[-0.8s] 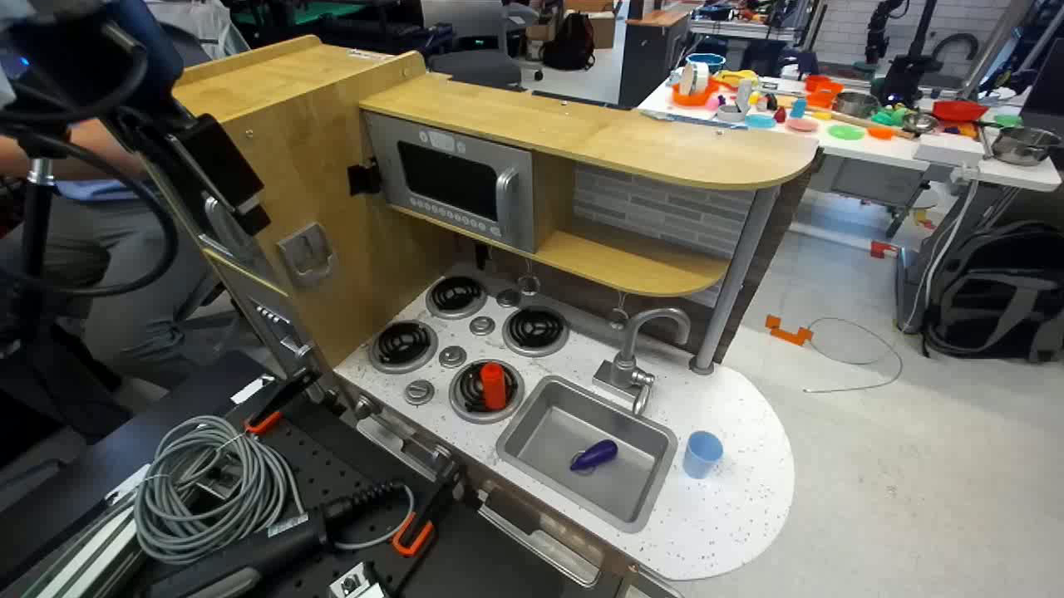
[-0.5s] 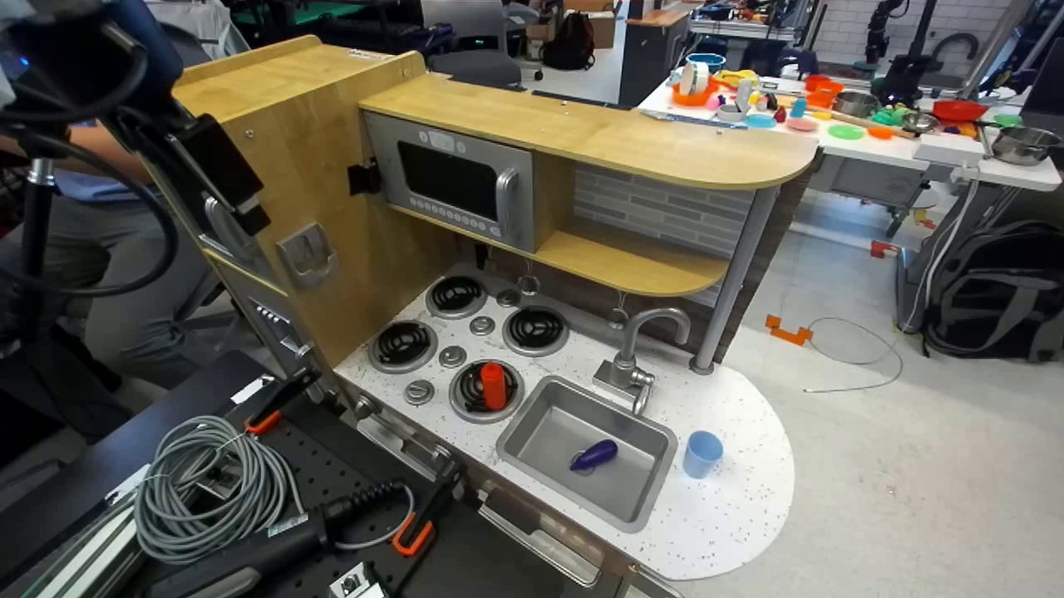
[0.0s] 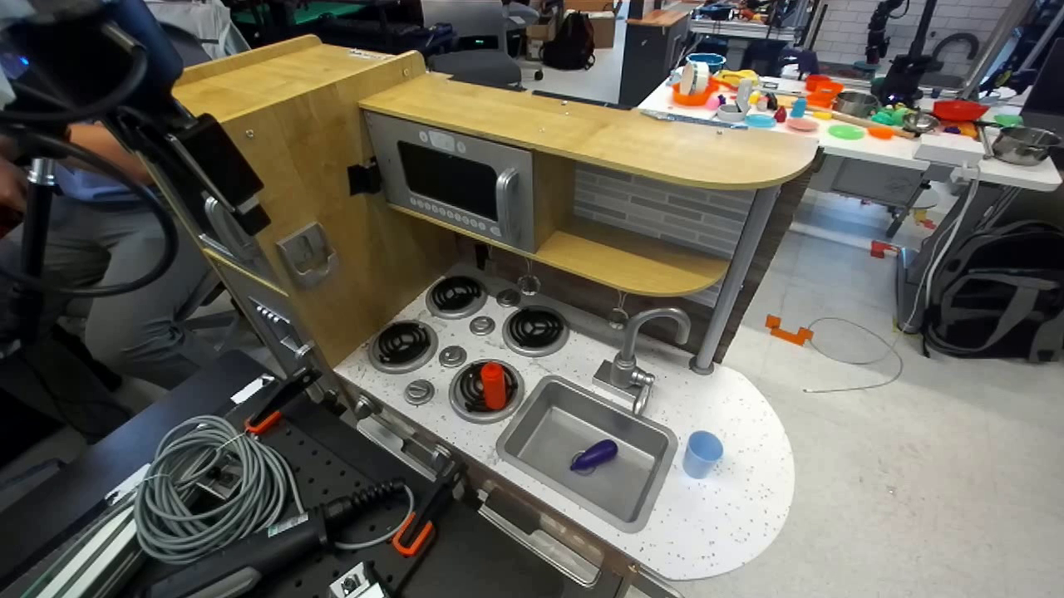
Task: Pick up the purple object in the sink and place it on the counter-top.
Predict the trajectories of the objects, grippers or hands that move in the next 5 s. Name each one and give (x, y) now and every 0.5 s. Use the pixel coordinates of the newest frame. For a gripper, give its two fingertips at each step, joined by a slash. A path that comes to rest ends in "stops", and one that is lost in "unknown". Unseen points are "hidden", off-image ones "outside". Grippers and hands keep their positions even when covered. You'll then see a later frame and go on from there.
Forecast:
gripper: (257, 227)/(199, 194) (259, 226)/(202, 193) (350, 234)/(294, 197) (485, 286)/(432, 246) (574, 362)/(526, 320) (612, 431)/(568, 389) (626, 474)/(582, 435) (625, 487)/(584, 452) (621, 483)/(582, 450) (616, 480)/(582, 452) (615, 465)/(601, 454)

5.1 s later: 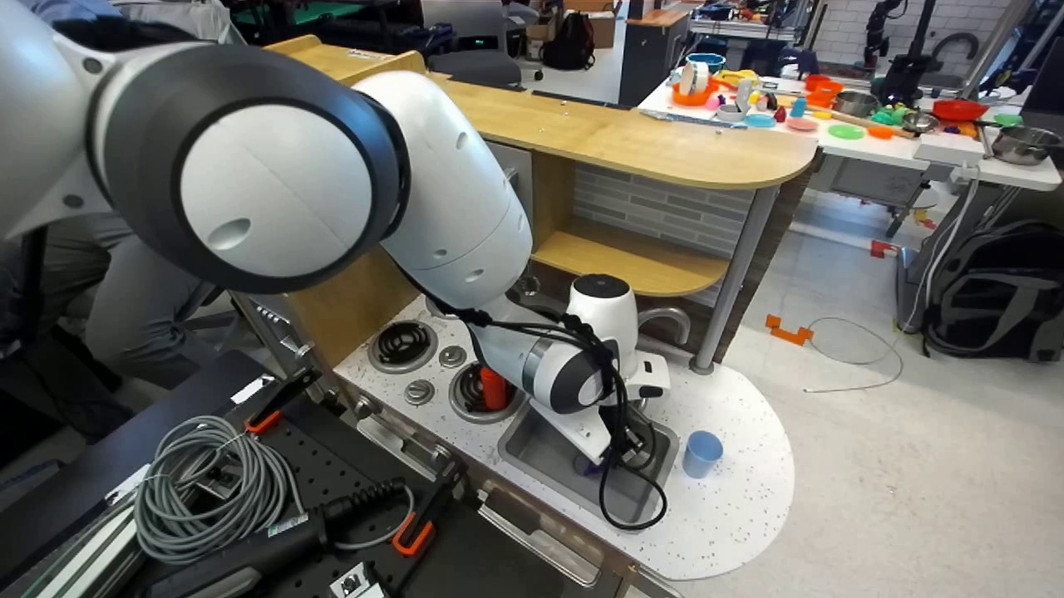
purple toy eggplant: (602, 460) (621, 449) (641, 468) (661, 489) (682, 510) (692, 538) (687, 537) (684, 528) (681, 524) stops
gripper: (617, 463)/(604, 451) (635, 449)/(619, 437) (675, 481)/(657, 466) (694, 512)/(675, 495) (702, 516)/(686, 498) (715, 549)/(698, 530) (709, 552)/(692, 534) (696, 530)/(680, 512) (706, 558)/(669, 514) (676, 570)/(625, 519) (680, 497)/(618, 459)

